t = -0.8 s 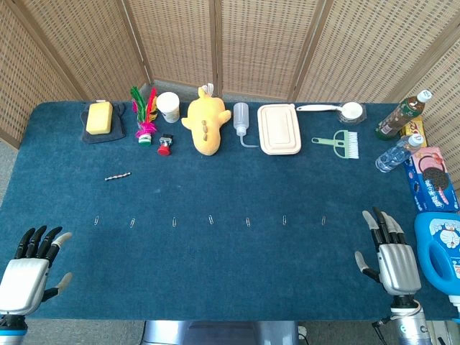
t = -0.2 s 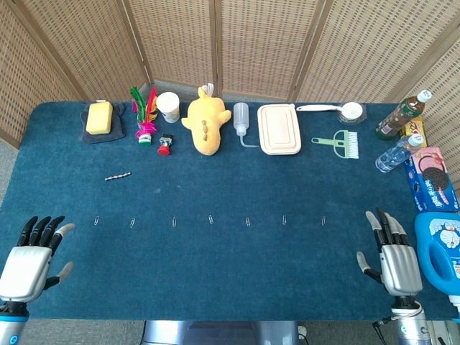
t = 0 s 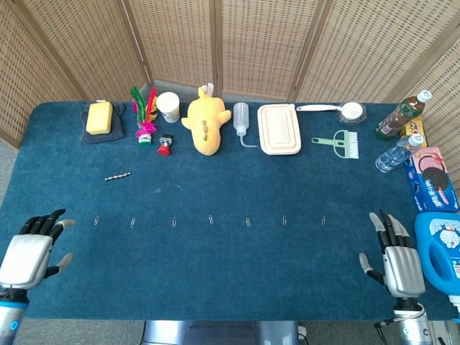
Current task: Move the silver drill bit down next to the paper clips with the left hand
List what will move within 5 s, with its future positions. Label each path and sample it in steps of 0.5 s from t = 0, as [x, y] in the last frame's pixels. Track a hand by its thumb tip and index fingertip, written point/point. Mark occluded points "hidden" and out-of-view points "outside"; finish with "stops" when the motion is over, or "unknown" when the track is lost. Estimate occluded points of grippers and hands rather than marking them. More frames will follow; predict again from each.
silver drill bit: [118, 176] [118, 176] [118, 176] [118, 176] [118, 176] [118, 176] [118, 176] [117, 175] [116, 175] [120, 173] [133, 181]
left robot hand: [70, 255]/[73, 222] [86, 209]/[90, 188] [101, 188]/[102, 173] [112, 177]/[112, 164] [117, 178]/[118, 165] [123, 178]/[124, 167] [125, 179]/[126, 169] [123, 178]/[124, 170] [121, 178]/[122, 170] [125, 177]/[126, 169] [137, 186]/[139, 179]
right robot hand: [362, 254]/[371, 213] [366, 256]/[377, 216] [370, 255]/[382, 216] [374, 256]/[387, 216] [376, 257]/[390, 217] [379, 258]/[393, 218] [381, 258]/[395, 219] [381, 259]/[396, 220] [381, 259]/[396, 220] [378, 258]/[392, 219] [375, 259]/[389, 220]

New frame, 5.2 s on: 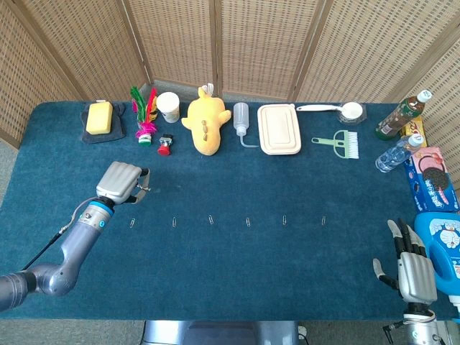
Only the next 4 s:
silver drill bit: [139, 186] [173, 211] [180, 220] [179, 219] [176, 217] [134, 192] [124, 182] [138, 190] [143, 193]
metal paper clip: [174, 222] [174, 222] [174, 222] [174, 222] hidden hidden hidden [131, 190] [131, 190]
left robot hand: [142, 192]/[145, 185] [175, 217]/[179, 211] [183, 226]/[187, 219] [181, 225]/[185, 218] [180, 223]/[183, 216] [138, 197]/[141, 190] [129, 187]/[131, 180] [134, 204]/[138, 175] [98, 228]/[97, 190]
right robot hand: [375, 260]/[389, 221] [378, 263]/[393, 224] [380, 264]/[396, 226] [381, 264]/[396, 226] [382, 265]/[397, 226] [374, 262]/[388, 224] [375, 263]/[390, 224] [376, 259]/[391, 220] [367, 257]/[378, 217]

